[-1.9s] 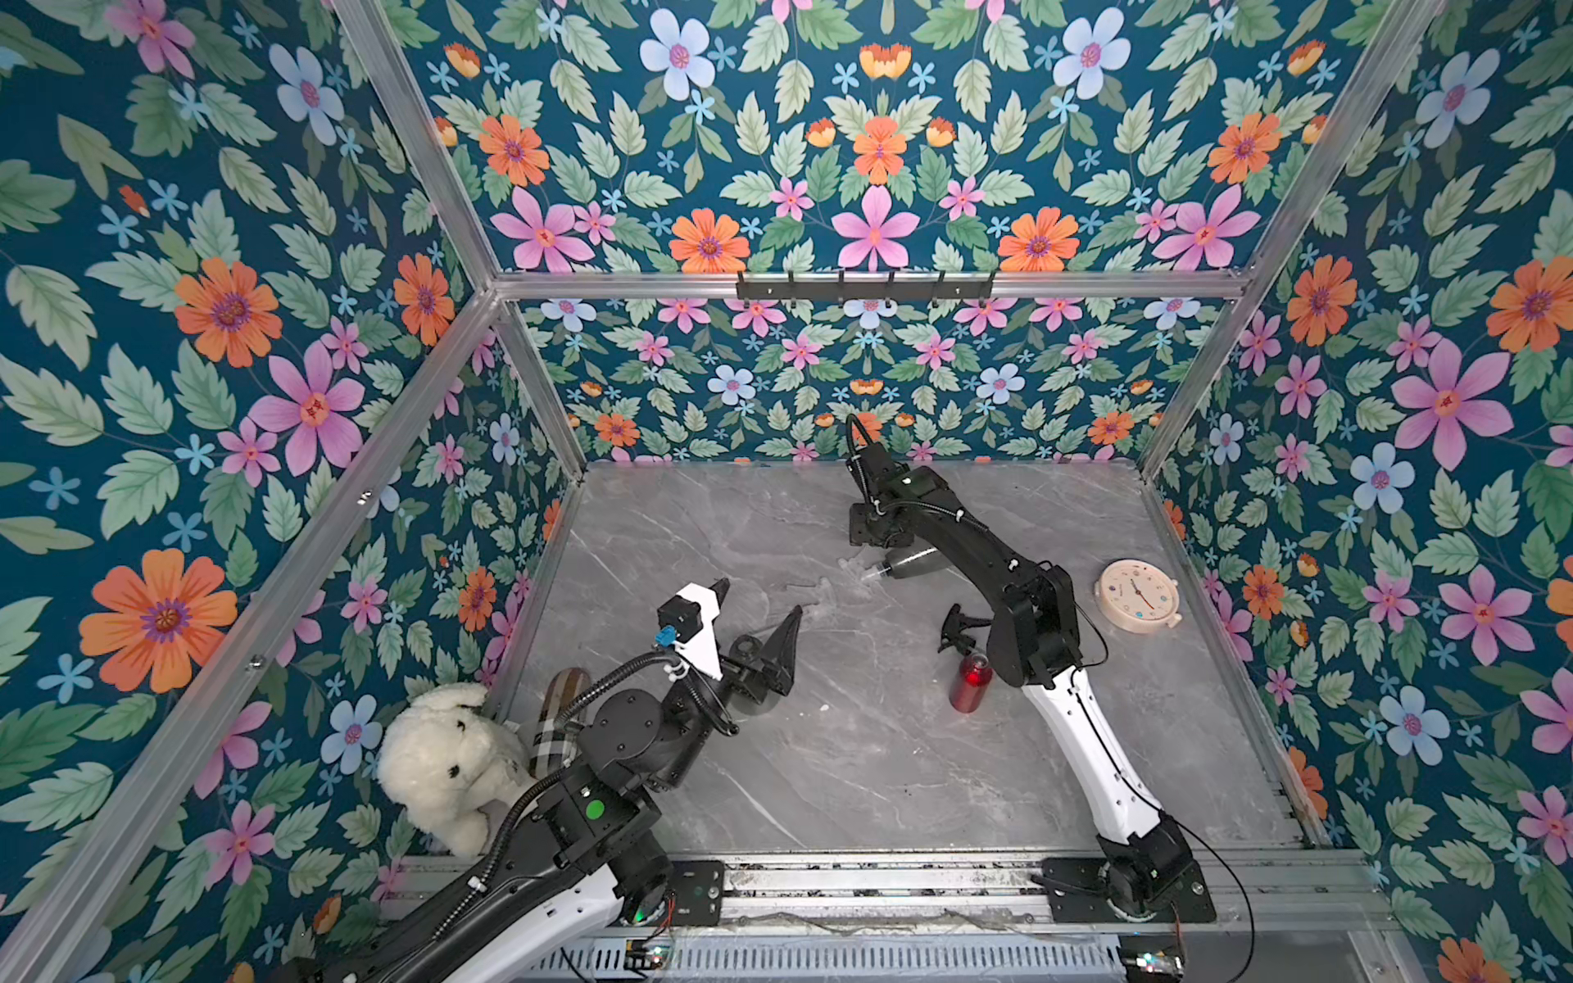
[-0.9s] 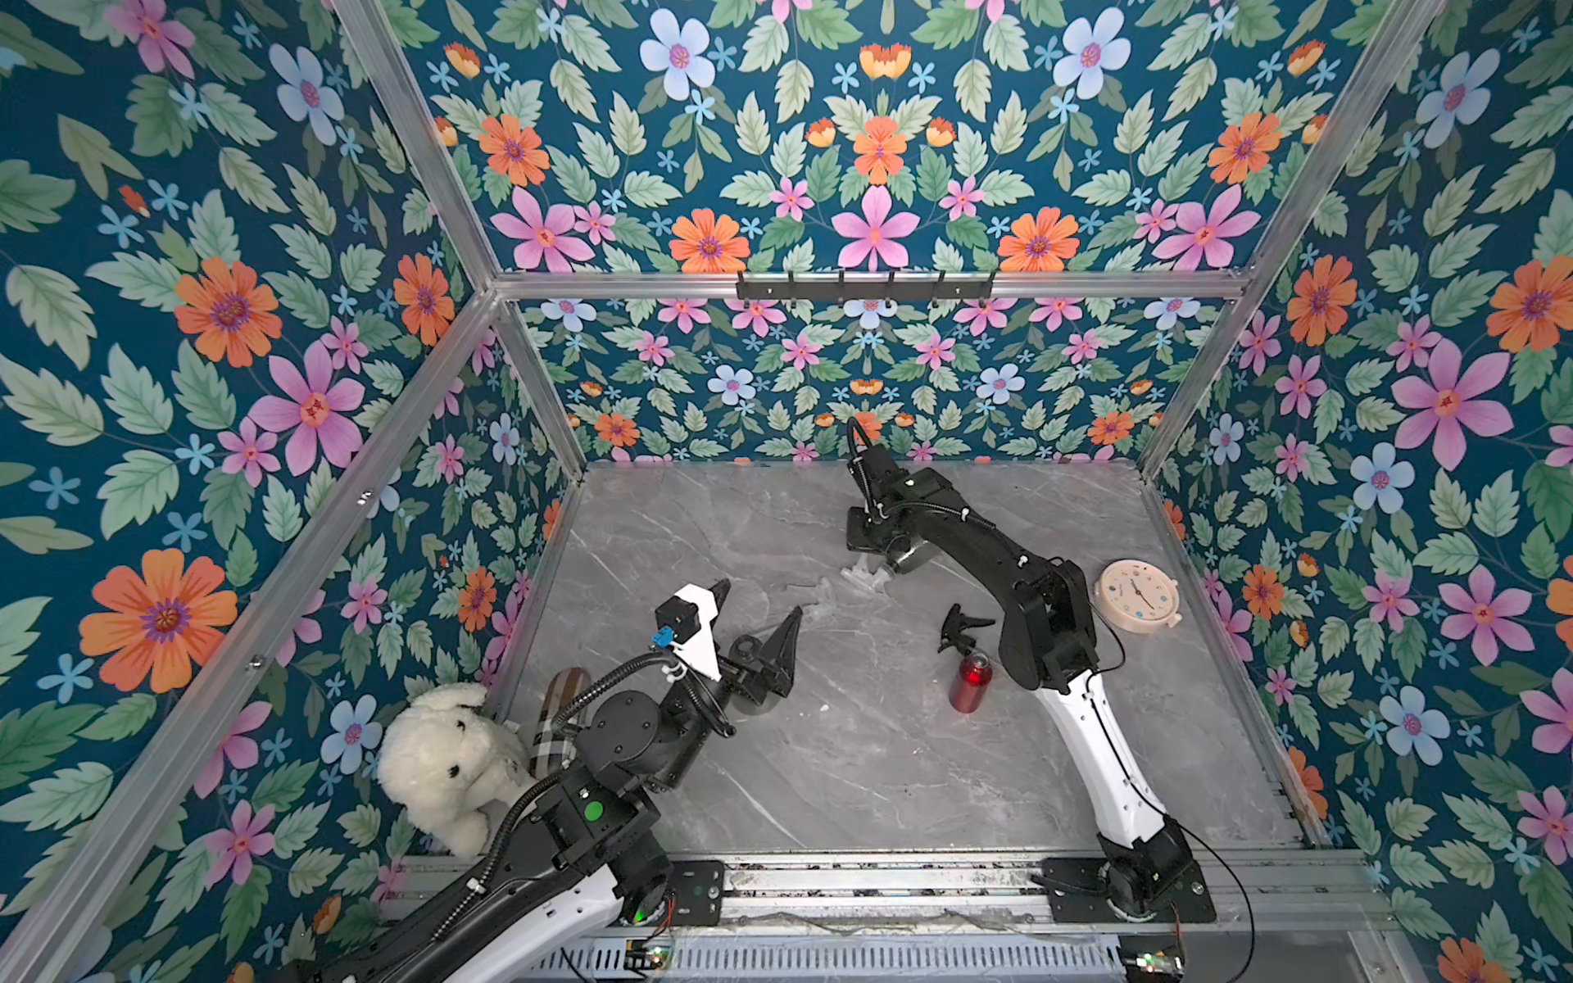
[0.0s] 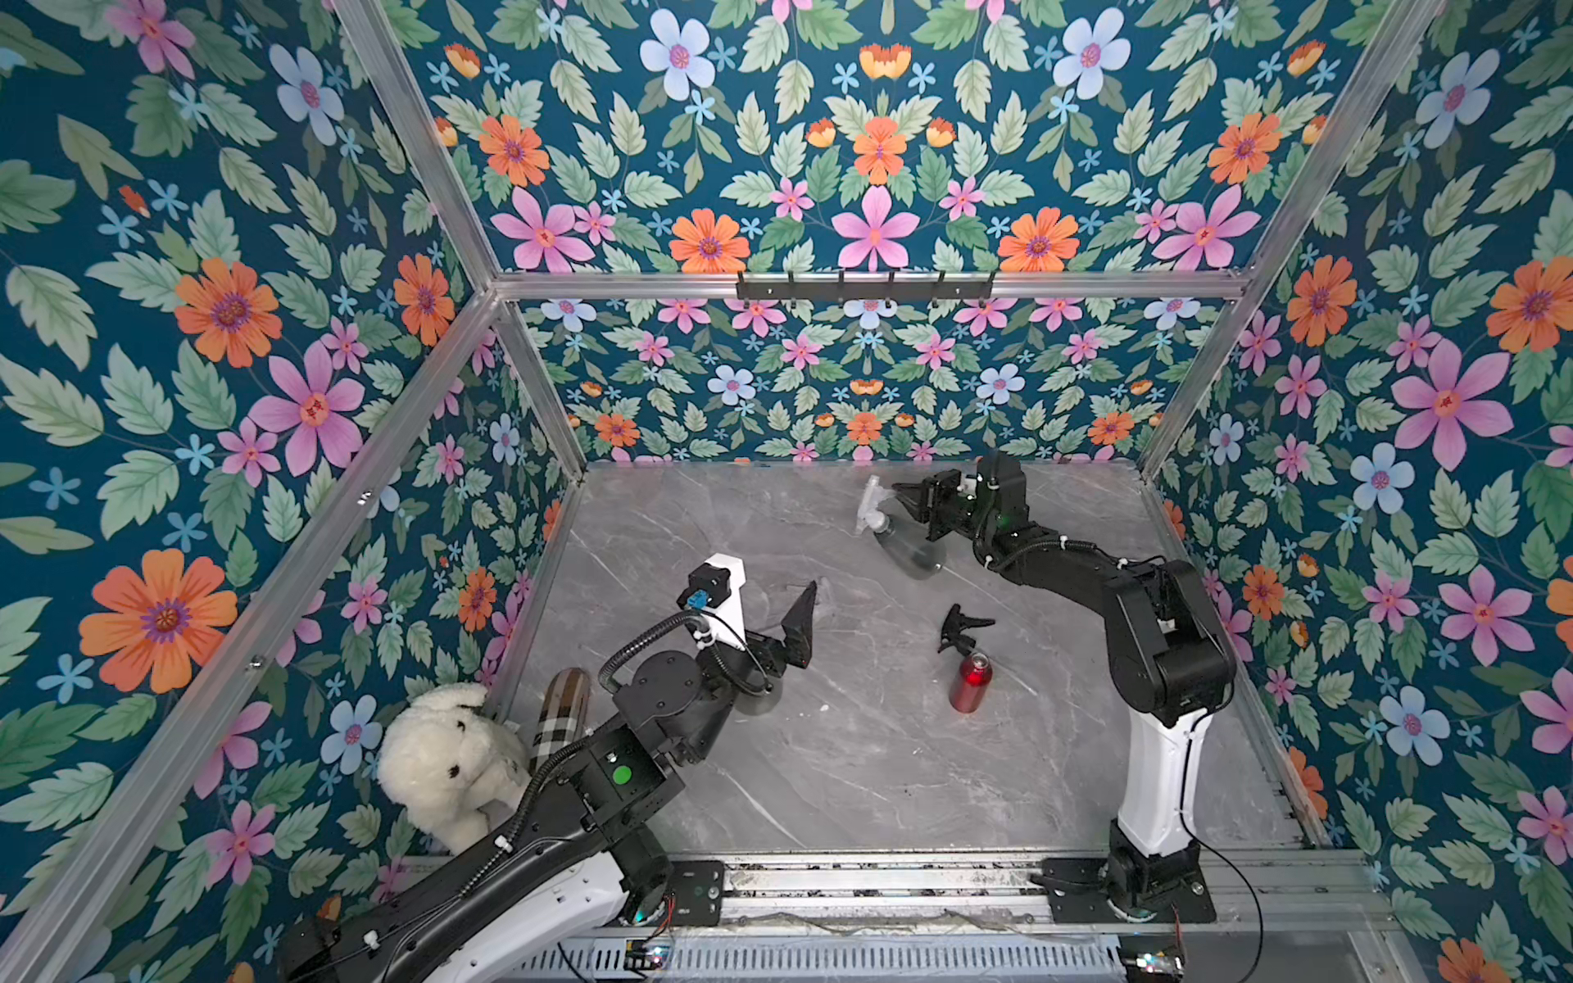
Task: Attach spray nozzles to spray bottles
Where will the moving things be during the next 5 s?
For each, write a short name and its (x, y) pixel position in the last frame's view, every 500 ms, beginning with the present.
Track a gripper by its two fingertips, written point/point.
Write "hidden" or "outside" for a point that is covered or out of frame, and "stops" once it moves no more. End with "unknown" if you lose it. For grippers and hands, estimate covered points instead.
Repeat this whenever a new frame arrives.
translucent grey bottle: (755, 676) (755, 676) (755, 676) (755, 676) (755, 676) (755, 676) (755, 676) (755, 676) (755, 676) (765, 671) (834, 633)
left gripper: (740, 568)/(816, 580) (753, 559)/(827, 572) (764, 554)/(839, 569) (773, 550)/(849, 568) (774, 554)/(850, 571) (762, 558)/(838, 575) (729, 564)/(803, 577) (676, 572)/(750, 582) (673, 575)/(747, 587) (682, 580)/(754, 594) (745, 599)/(813, 633)
right gripper: (892, 487)/(895, 521) (906, 459)/(909, 504) (922, 468)/(925, 524) (937, 477)/(939, 542) (955, 474)/(950, 536) (978, 478)/(965, 505) (857, 527)/(884, 560) (743, 616)/(756, 651) (732, 638)/(748, 659) (741, 637)/(756, 654) (823, 598)/(833, 611)

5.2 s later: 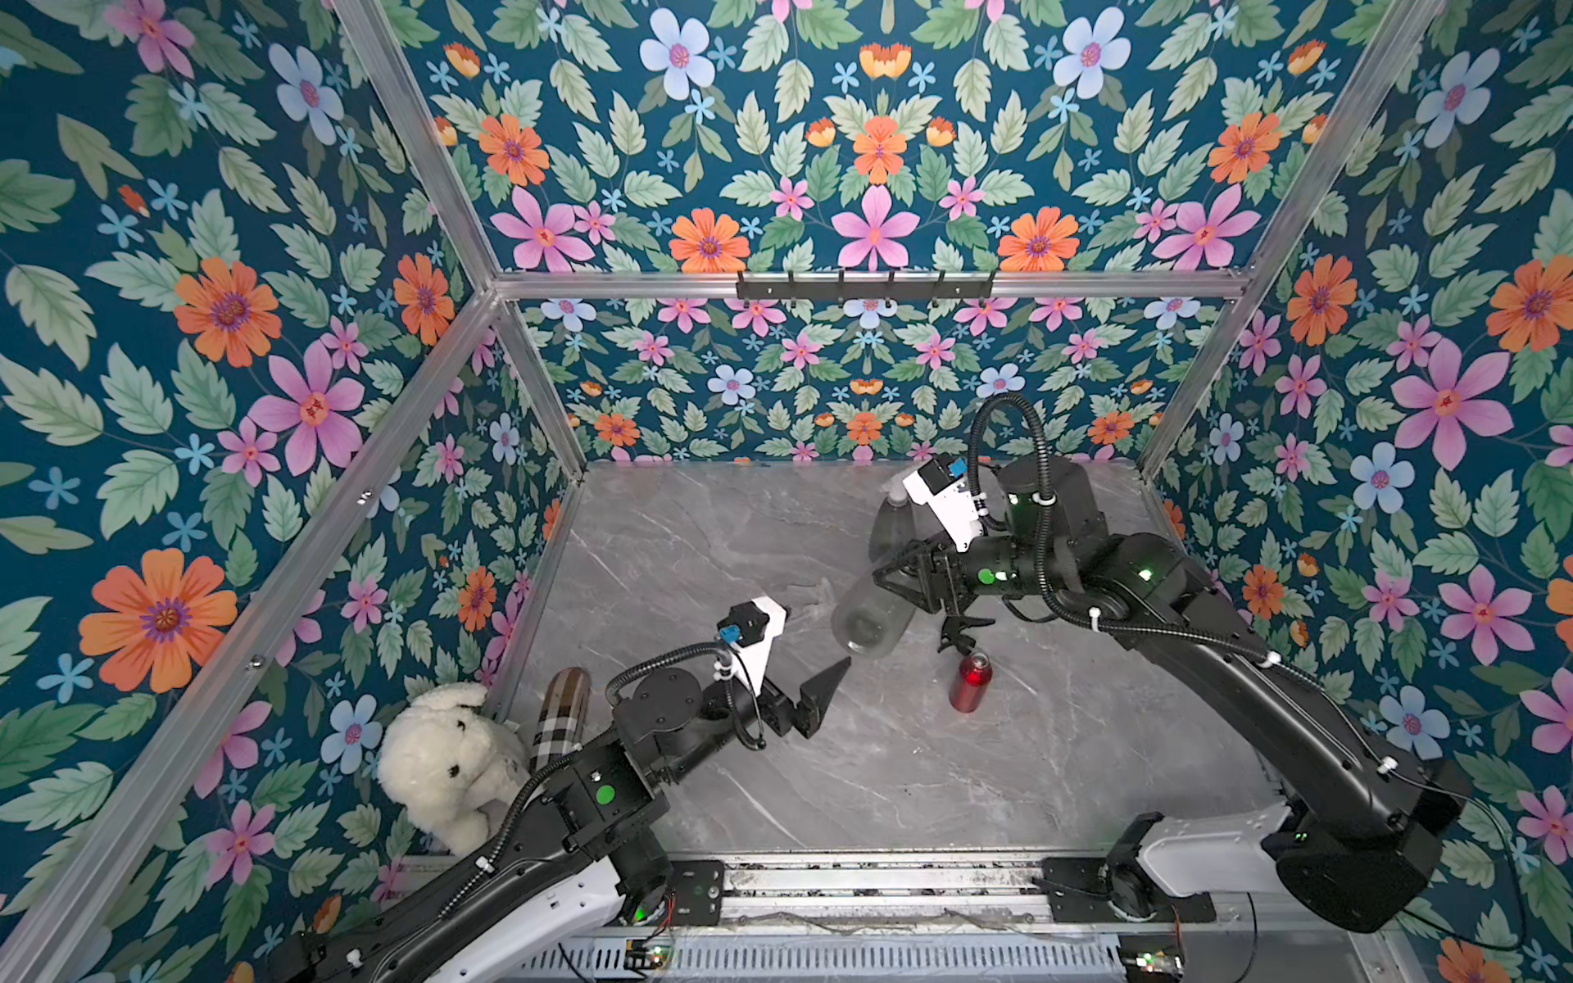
translucent grey bottle: (877, 609) (855, 642) (834, 650) (823, 648) (802, 637) (764, 618) (762, 615) (753, 619) (747, 624) (747, 621) (764, 623)
left gripper: (784, 609)/(850, 656) (814, 636)/(877, 700) (810, 632)/(874, 692) (802, 631)/(867, 687) (778, 629)/(849, 676) (735, 613)/(818, 647) (732, 611)/(813, 642) (721, 616)/(805, 645) (715, 622)/(804, 649) (715, 619)/(803, 646) (736, 618)/(816, 648)
right gripper: (875, 573)/(882, 585) (842, 607)/(847, 622) (816, 610)/(821, 632) (850, 574)/(857, 595) (871, 550)/(880, 567) (810, 584)/(816, 602) (801, 592)/(813, 619) (799, 597)/(825, 624) (795, 595)/(819, 621) (810, 593)/(823, 611) (858, 547)/(861, 562)

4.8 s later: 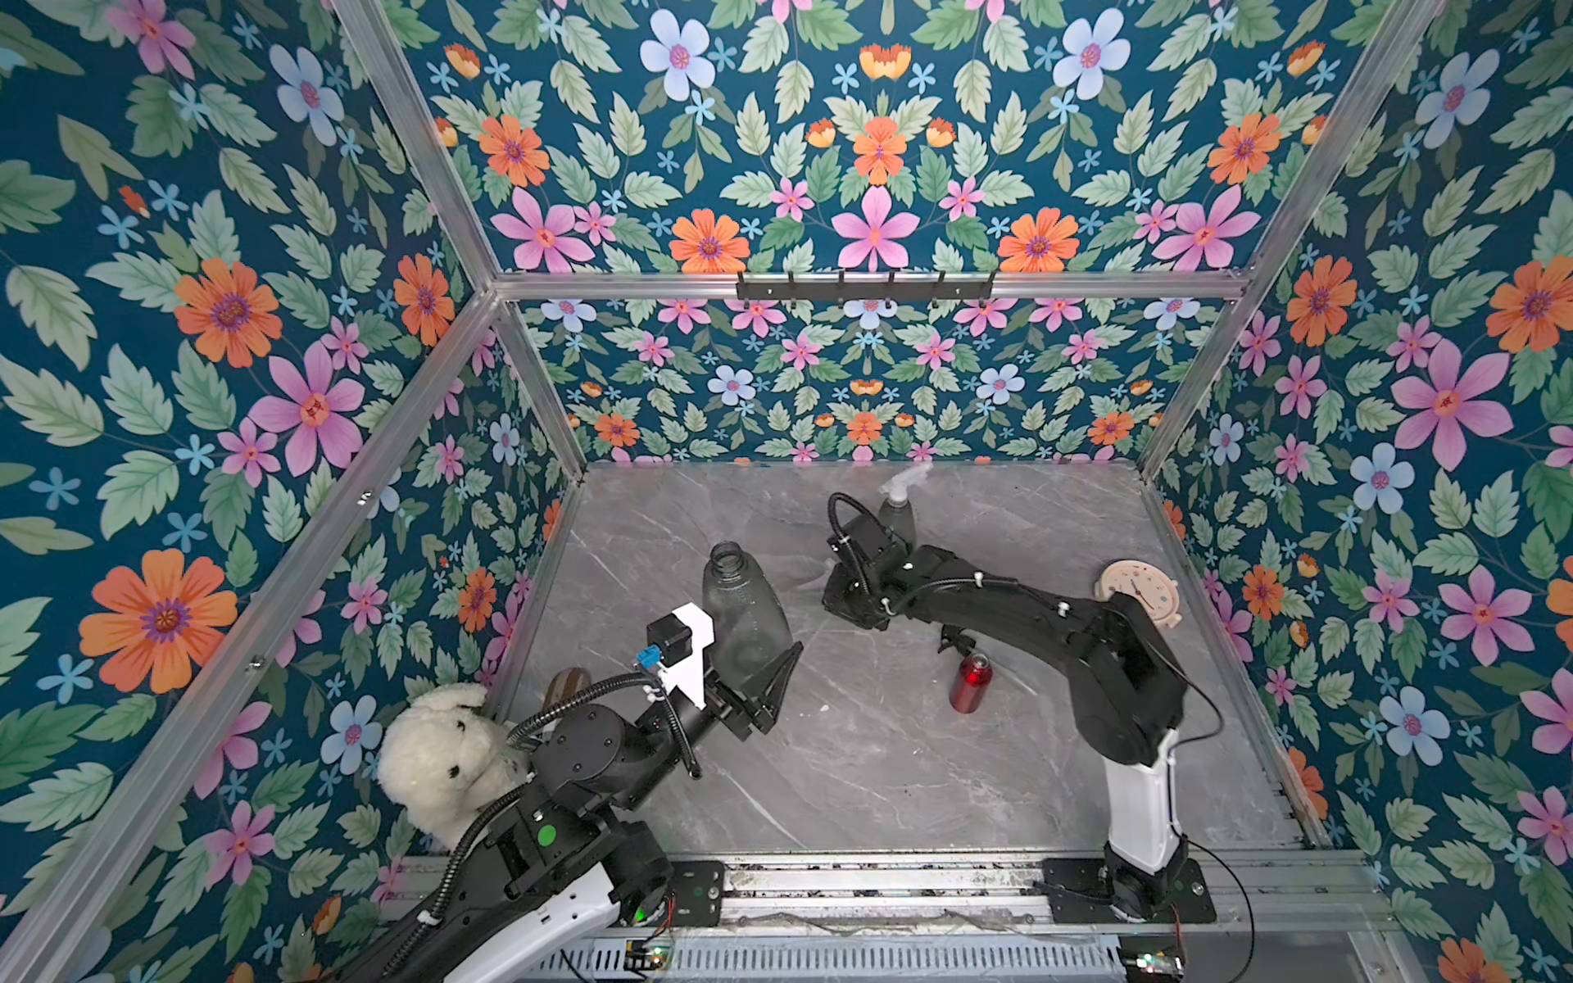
translucent grey bottle: (747, 617) (784, 629) (807, 643) (809, 644) (809, 644) (804, 644) (809, 651) (809, 651) (811, 659) (816, 681) (818, 695)
white spray nozzle with tube: hidden (890, 484) (874, 454) (859, 472) (839, 495) (796, 546) (801, 575) (786, 597) (809, 605) (816, 632) (814, 649)
left gripper: (715, 614)/(801, 641) (759, 622)/(833, 656) (782, 631)/(854, 670) (784, 632)/(855, 671) (784, 632)/(855, 671) (779, 632)/(850, 671) (784, 639)/(855, 681) (784, 639)/(853, 681) (791, 644)/(855, 691) (796, 661)/(860, 718) (801, 671)/(863, 735)
right gripper: (826, 590)/(833, 607) (895, 499)/(892, 511) (895, 448)/(871, 467) (878, 463)/(852, 484) (858, 487)/(831, 510) (821, 538)/(796, 568) (818, 563)/(801, 595) (801, 573)/(791, 614) (841, 538)/(821, 605) (877, 533)/(865, 614) (836, 587)/(845, 654)

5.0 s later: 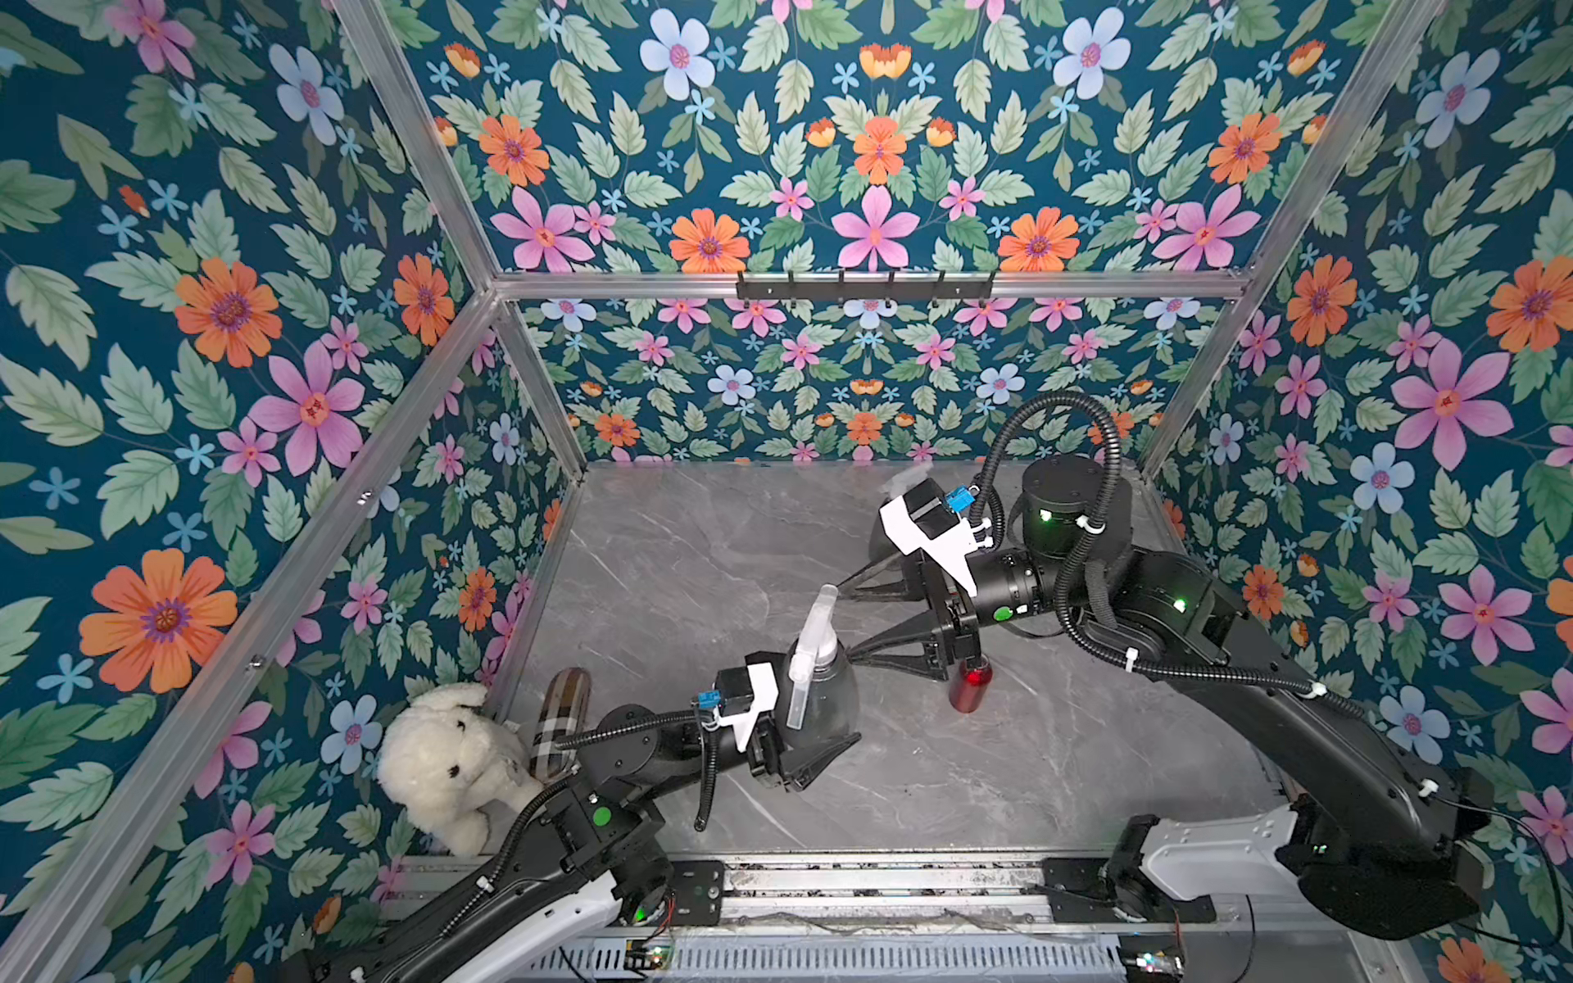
translucent grey bottle: (818, 695) (823, 700) (826, 693) (821, 676) (810, 656) (800, 637) (805, 632) (830, 665) (834, 664) (826, 639) (806, 598)
white spray nozzle with tube: (814, 649) (818, 654) (818, 644) (799, 617) (785, 592) (772, 566) (773, 561) (811, 585) (815, 580) (799, 553) (789, 498)
left gripper: (801, 671)/(863, 735) (806, 673)/(865, 742) (806, 666)/(868, 730) (799, 651)/(865, 708) (787, 637)/(854, 685) (776, 622)/(844, 663) (779, 618)/(855, 657) (808, 641)/(877, 699) (812, 638)/(880, 698) (801, 622)/(870, 671) (782, 586)/(853, 618)
right gripper: (836, 587)/(845, 654) (811, 587)/(836, 659) (826, 595)/(826, 656) (816, 597)/(804, 636) (826, 585)/(805, 633) (835, 572)/(806, 629) (866, 542)/(845, 595) (838, 550)/(850, 612) (823, 569)/(825, 625) (811, 565)/(794, 592) (800, 520)/(777, 530)

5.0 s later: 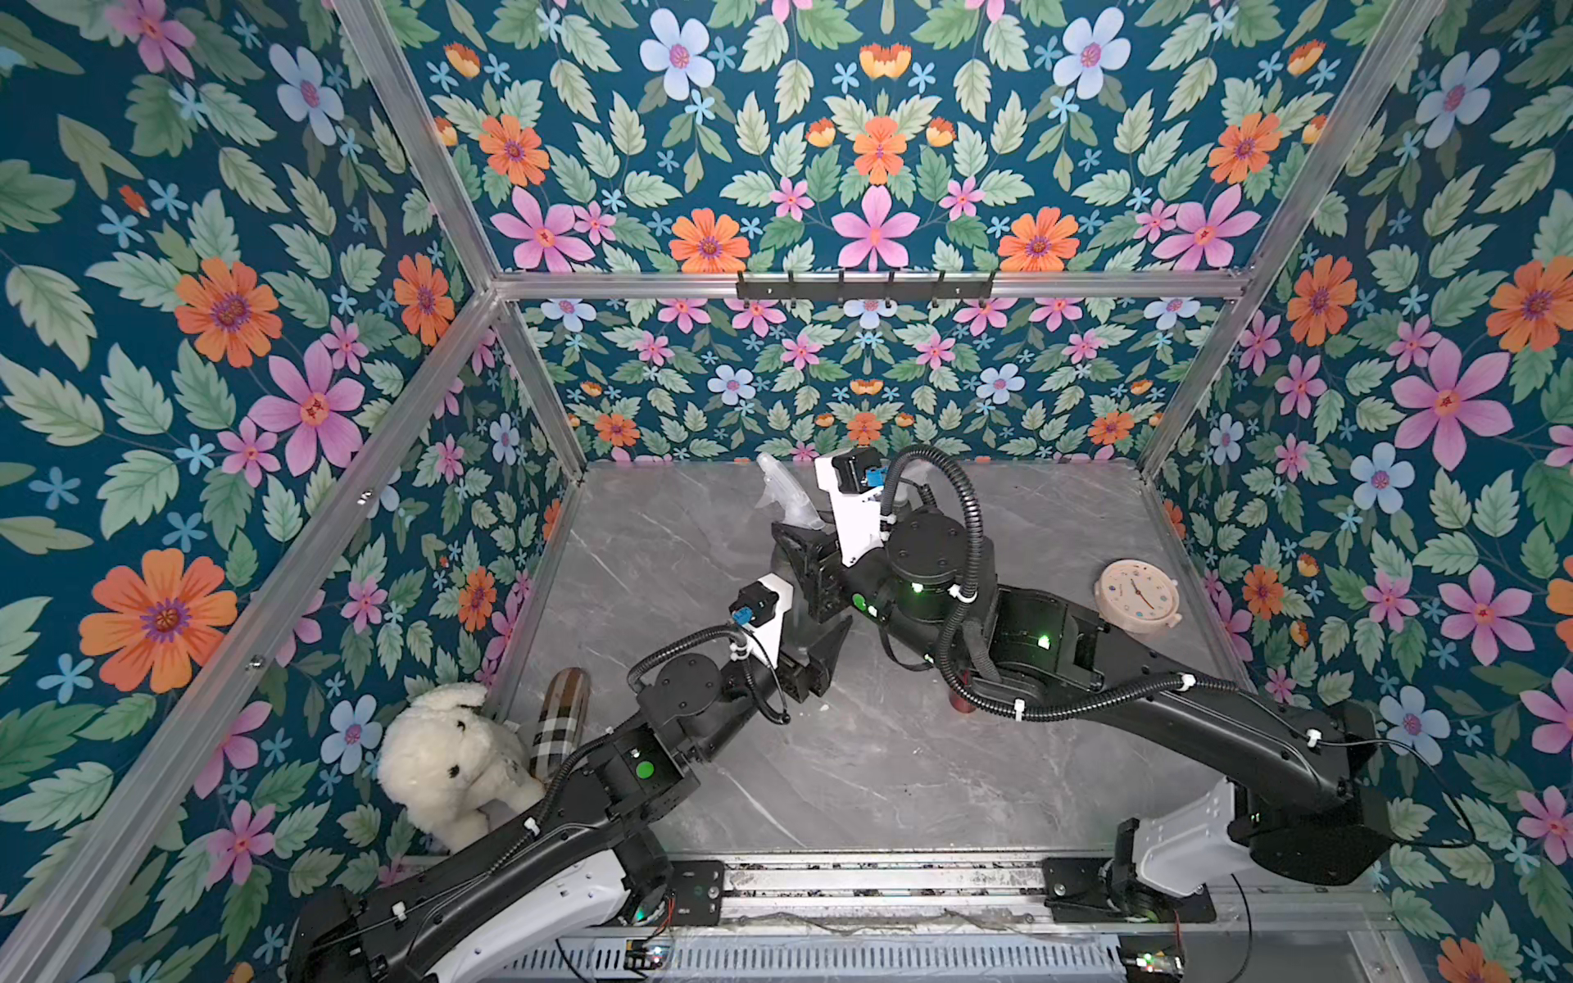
translucent grey bottle: (806, 597) (806, 609) (829, 642) (836, 653) (836, 654) (813, 600) (812, 590) (815, 601) (823, 616) (828, 624) (835, 624)
white spray nozzle with tube: (789, 496) (789, 519) (819, 551) (830, 561) (826, 556) (795, 500) (810, 499) (822, 522) (830, 535) (838, 543) (838, 561)
left gripper: (782, 585)/(853, 617) (784, 597)/(858, 629) (805, 623)/(876, 673) (814, 630)/(881, 683) (814, 629)/(880, 683) (787, 585)/(855, 618) (785, 578)/(853, 607) (792, 587)/(863, 620) (801, 599)/(870, 640) (806, 607)/(875, 648) (813, 605)/(880, 649)
right gripper: (796, 519)/(774, 526) (860, 538)/(821, 585) (860, 547)/(862, 592) (843, 556)/(848, 596) (831, 562)/(834, 593) (800, 511)/(778, 533) (817, 514)/(773, 536) (884, 534)/(845, 576) (891, 504)/(861, 551) (924, 485)/(881, 530) (888, 530)/(857, 588)

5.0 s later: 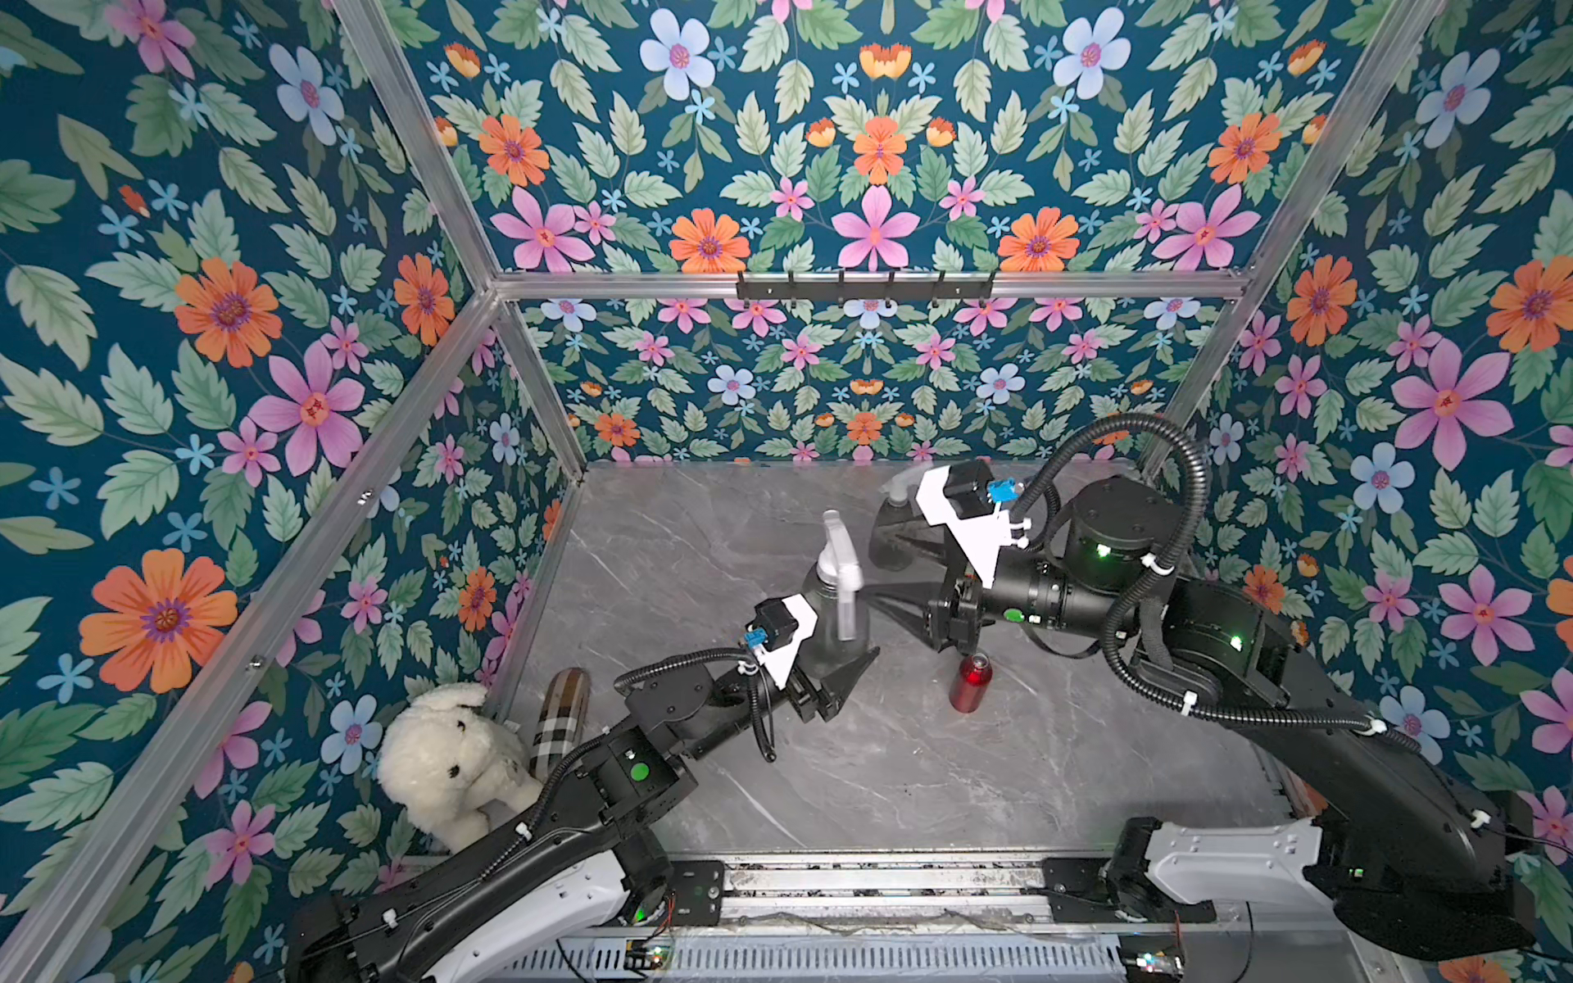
translucent grey bottle: (836, 624) (837, 635) (841, 647) (841, 649) (829, 629) (812, 593) (820, 610) (834, 634) (839, 645) (837, 642) (821, 614)
white spray nozzle with tube: (838, 563) (829, 574) (831, 589) (830, 583) (810, 556) (780, 512) (799, 532) (820, 556) (824, 566) (820, 567) (800, 538)
left gripper: (814, 605)/(880, 649) (815, 611)/(881, 660) (819, 620)/(885, 677) (819, 622)/(886, 677) (806, 607)/(875, 652) (786, 580)/(855, 610) (798, 595)/(867, 633) (812, 613)/(883, 666) (817, 619)/(886, 677) (814, 616)/(883, 671) (796, 596)/(865, 637)
right gripper: (885, 533)/(855, 592) (870, 533)/(842, 595) (847, 544)/(837, 607) (841, 558)/(827, 604) (827, 550)/(806, 577) (812, 518)/(783, 538) (858, 540)/(831, 589) (872, 524)/(879, 574) (849, 547)/(859, 596) (833, 556)/(829, 595) (816, 541)/(796, 569)

